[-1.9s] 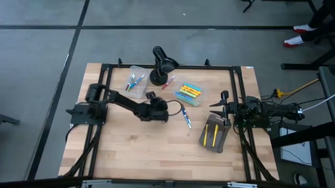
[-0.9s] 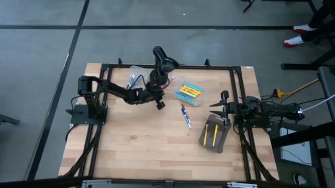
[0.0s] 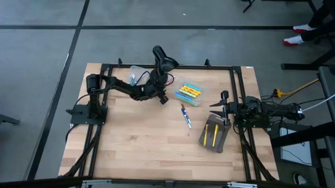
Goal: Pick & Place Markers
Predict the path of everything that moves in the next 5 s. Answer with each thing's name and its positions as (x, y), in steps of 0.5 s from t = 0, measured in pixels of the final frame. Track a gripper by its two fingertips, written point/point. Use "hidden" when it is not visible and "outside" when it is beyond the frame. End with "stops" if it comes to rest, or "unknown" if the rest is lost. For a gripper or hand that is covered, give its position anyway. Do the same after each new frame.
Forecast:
robot's left gripper: (163, 87)/(166, 90) (164, 90)/(166, 93) (165, 90)/(167, 94) (168, 95)/(169, 97) (169, 98)/(169, 98) (166, 89)/(166, 89) (164, 89)/(164, 89) (164, 90)/(164, 90) (165, 86)/(165, 86) (166, 87)/(166, 87) (163, 85)/(163, 85)

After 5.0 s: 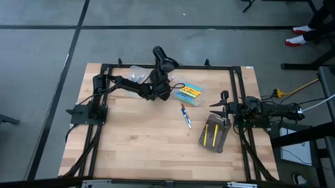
robot's left gripper: (163, 85)/(163, 85) (164, 87)/(164, 87) (171, 100)/(171, 100) (171, 89)/(171, 89) (180, 89)/(180, 89) (175, 86)/(175, 86) (164, 85)/(168, 88) (166, 89)/(169, 92) (167, 90)/(170, 93) (167, 89)/(169, 91) (167, 90)/(168, 90)

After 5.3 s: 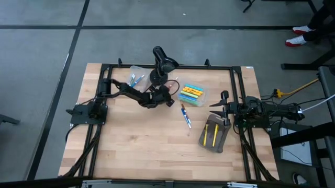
pink marker: (172, 84) (170, 99) (163, 123) (156, 133) (157, 136) (164, 154) (164, 160) (163, 167) (162, 171) stops
robot's left gripper: (166, 91)/(167, 92) (161, 107)/(162, 108) (152, 128)/(152, 129) (145, 137)/(146, 140) (150, 133)/(152, 138) (156, 140)/(157, 144) (158, 136)/(158, 140) (153, 144)/(151, 148) (156, 150)/(153, 154) (158, 163)/(154, 166) (159, 167)/(155, 170)

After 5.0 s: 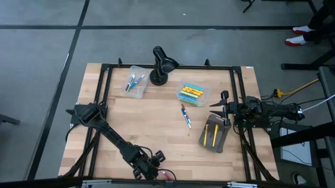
pink marker: (162, 171) (162, 171) (163, 171) (167, 158) (166, 151) (164, 145) (159, 138) hidden (152, 133) (149, 130) (145, 127)
robot's left gripper: (159, 167)/(155, 170) (162, 169)/(158, 171) (163, 172)/(159, 175) (163, 172)/(159, 174) (162, 173)/(160, 174) (162, 163)/(162, 163) (165, 144)/(165, 144) (162, 131)/(162, 132) (159, 124)/(161, 129) (150, 124)/(154, 128) (147, 123)/(150, 128)

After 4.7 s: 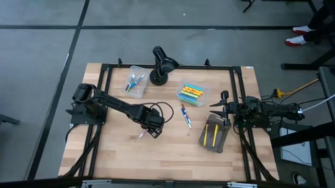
pink marker: (147, 129) (143, 126) (139, 124) (135, 122) (130, 119) (125, 118) (120, 116) stops
robot's left gripper: (148, 125)/(152, 128) (142, 121)/(145, 125) (140, 119)/(144, 123) (139, 118)/(142, 121) (130, 112)/(132, 115) (124, 115)/(127, 117) (117, 115)/(122, 117) stops

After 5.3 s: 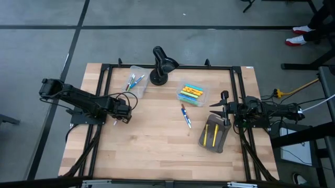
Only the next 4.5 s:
pink marker: (119, 115) (124, 112) (129, 110) (134, 103) (138, 92) (143, 82) (140, 75) (137, 72) stops
robot's left gripper: (119, 115)/(120, 115) (122, 113)/(123, 113) (128, 110)/(129, 111) (138, 108)/(139, 108) (151, 101)/(151, 102) (151, 83)/(151, 83) (142, 71)/(143, 72) (139, 69)/(140, 69) (138, 72)/(139, 73) (139, 73)/(140, 74)

